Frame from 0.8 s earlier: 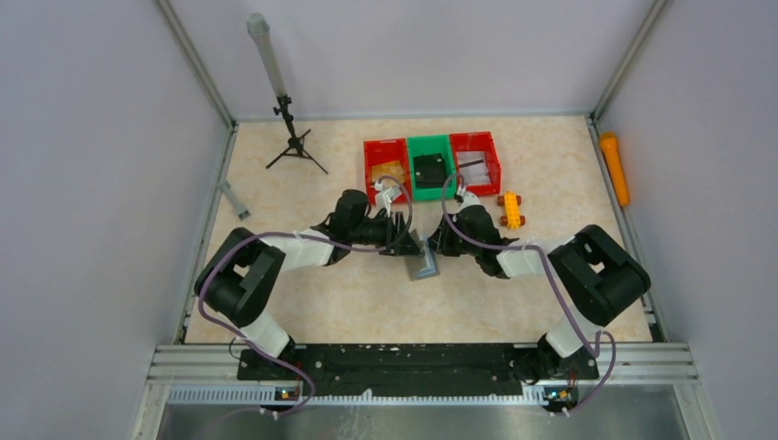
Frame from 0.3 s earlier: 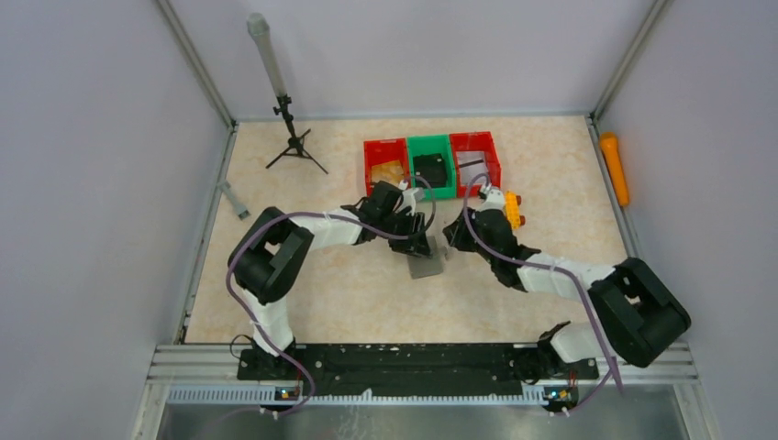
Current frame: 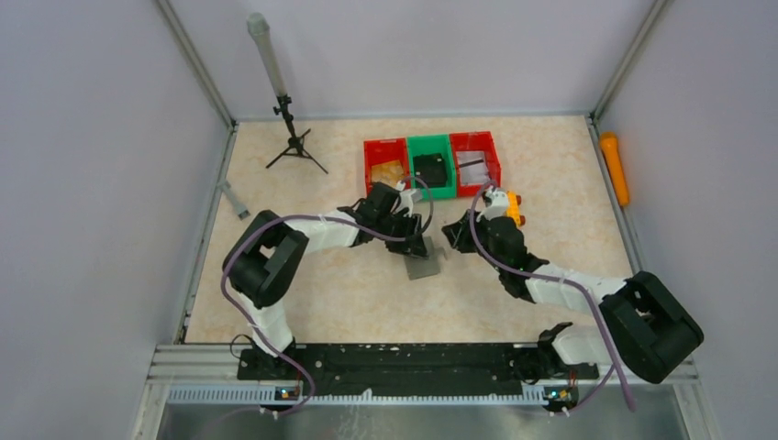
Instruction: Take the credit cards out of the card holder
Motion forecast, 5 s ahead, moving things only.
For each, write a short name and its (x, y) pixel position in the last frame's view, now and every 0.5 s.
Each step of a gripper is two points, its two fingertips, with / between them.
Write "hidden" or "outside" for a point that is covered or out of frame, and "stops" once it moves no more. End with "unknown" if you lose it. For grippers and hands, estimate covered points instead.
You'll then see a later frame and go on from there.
robot's left gripper: (419, 255)/(428, 256) (406, 244)/(409, 245) (407, 250)/(407, 250) (406, 249)/(406, 249) (406, 249)/(406, 249) (405, 249)/(405, 249) (367, 229)/(388, 232) (299, 223)/(335, 219) (256, 235)/(289, 223) (256, 219)/(288, 210) (261, 212)/(293, 205)
robot's right gripper: (445, 227)/(450, 227) (417, 244)/(417, 244) (408, 259)/(408, 259) (405, 262)/(405, 262) (404, 270)/(404, 270) (407, 268)/(407, 268) (447, 231)/(448, 231) (488, 225)/(521, 222) (521, 217)/(553, 220) (536, 211)/(568, 218) (528, 209)/(563, 215)

